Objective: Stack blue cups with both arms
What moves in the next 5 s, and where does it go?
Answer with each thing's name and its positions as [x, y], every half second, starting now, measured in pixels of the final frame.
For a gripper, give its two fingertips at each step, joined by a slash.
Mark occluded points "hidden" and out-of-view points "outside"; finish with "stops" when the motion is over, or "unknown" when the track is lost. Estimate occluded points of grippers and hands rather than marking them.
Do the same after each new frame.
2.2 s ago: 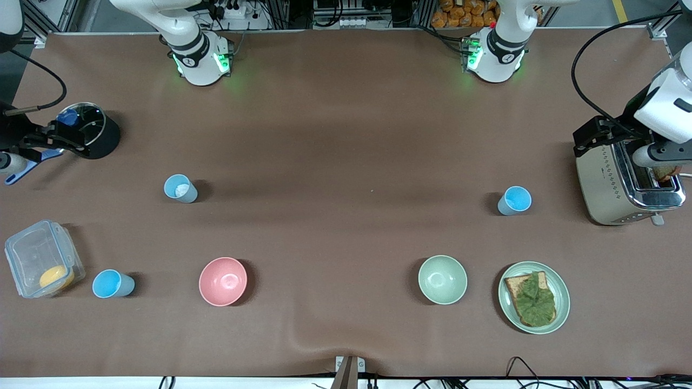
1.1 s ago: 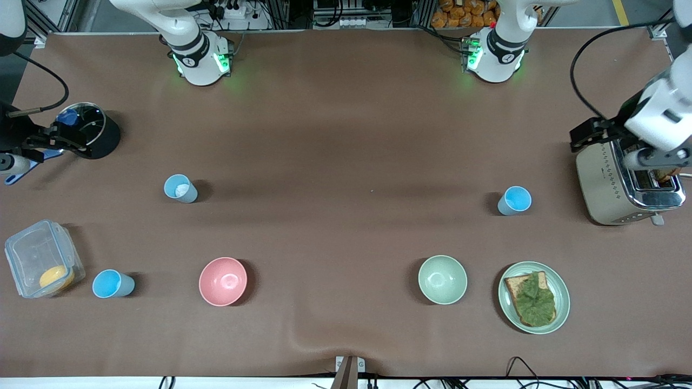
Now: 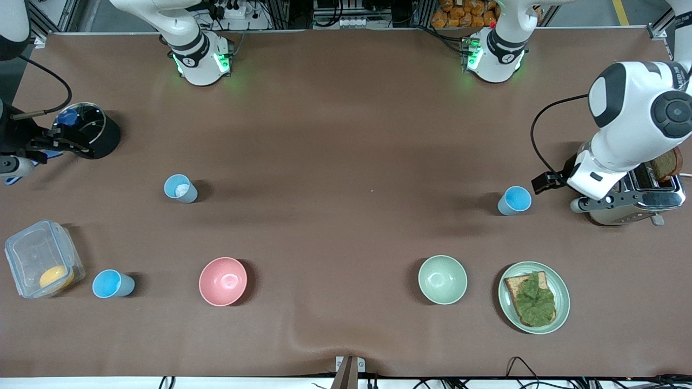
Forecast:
robot's left gripper: [537, 192]/[571, 186] [523, 188]/[555, 182] [515, 193]/[545, 188] [516, 199]/[545, 194] [512, 200]/[539, 195] [519, 200]/[526, 198] [523, 200]/[524, 200] [524, 203]/[525, 203] stops
robot's right gripper: [47, 159]/[91, 154] [51, 160]/[93, 155] [51, 160]/[93, 155] [51, 160]/[94, 155] [51, 160]/[94, 155] [53, 160]/[95, 155] [55, 160]/[97, 155] [57, 161]/[100, 155] [58, 161]/[101, 156] [59, 161]/[101, 156] [78, 174]/[118, 168]

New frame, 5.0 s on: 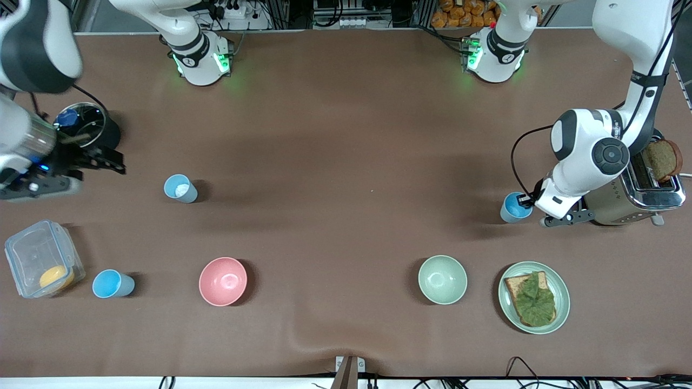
pale blue cup: [181, 189] [181, 189] [181, 189] [181, 189] [181, 189] [192, 188] [218, 185] [243, 182] [303, 171] [327, 175] [332, 176]
bright blue cup: [517, 207] [514, 207] [511, 200] [508, 184] [505, 168] [507, 160] [515, 163] [523, 167] [528, 168] [520, 165] [491, 158]
robot's left gripper: [526, 206]/[527, 206] [525, 205]/[526, 205] [516, 204]/[517, 204] [513, 194]/[514, 194] [516, 167]/[517, 167] [519, 159]/[520, 159] [519, 162]/[520, 162] [534, 165]/[535, 165] [543, 167]/[544, 167] [537, 164]/[538, 164] [505, 157]/[506, 157]
robot's right gripper: [83, 177]/[123, 171] [131, 200]/[164, 194] [140, 202]/[171, 195] [137, 196]/[166, 189] [148, 193]/[175, 187] [170, 193]/[179, 191] [170, 196]/[170, 196] [216, 188]/[217, 188] [290, 172]/[291, 172] [319, 174]/[320, 174] [315, 176]/[328, 178]

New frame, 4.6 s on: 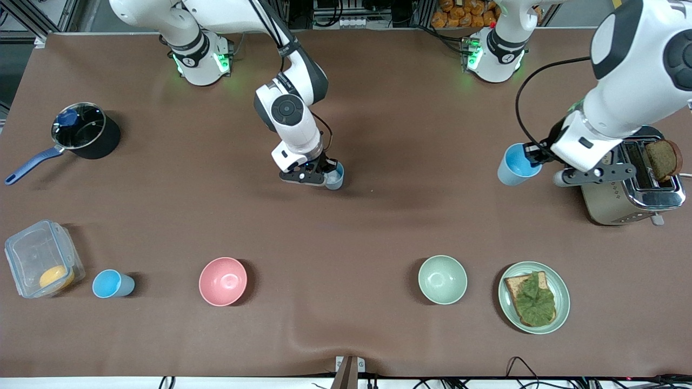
bright blue cup: [518, 164] [483, 157] [441, 148] [378, 146] [332, 155] [332, 161] [332, 167] stops
robot's left gripper: [532, 163]/[533, 163] [495, 155]/[496, 155] [455, 145]/[456, 145] [387, 142]/[388, 141] [343, 147]/[344, 146] [338, 155]/[339, 154] [337, 159]/[338, 159] [329, 160]/[341, 154] [336, 174]/[365, 158] [415, 194]/[447, 175] [517, 188]/[558, 179]
robot's right gripper: [320, 174]/[321, 174] [312, 176]/[329, 178] [272, 169]/[303, 174] [209, 177]/[245, 179] [133, 160]/[172, 162] [113, 163]/[150, 166] [84, 163]/[122, 166] [72, 150]/[111, 152] [68, 151]/[108, 151] [51, 149]/[95, 147] [55, 148]/[100, 146]

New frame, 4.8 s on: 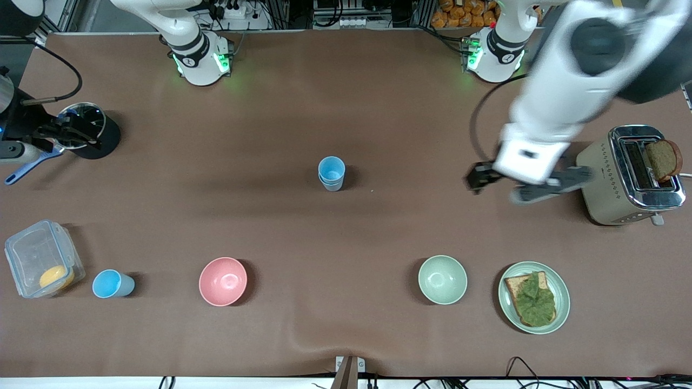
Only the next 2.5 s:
robot's left gripper: [474, 191]/[513, 178] [562, 183]/[604, 176] [591, 162]/[637, 157] [591, 158]/[638, 155] [585, 156]/[632, 155] [583, 155]/[629, 156]

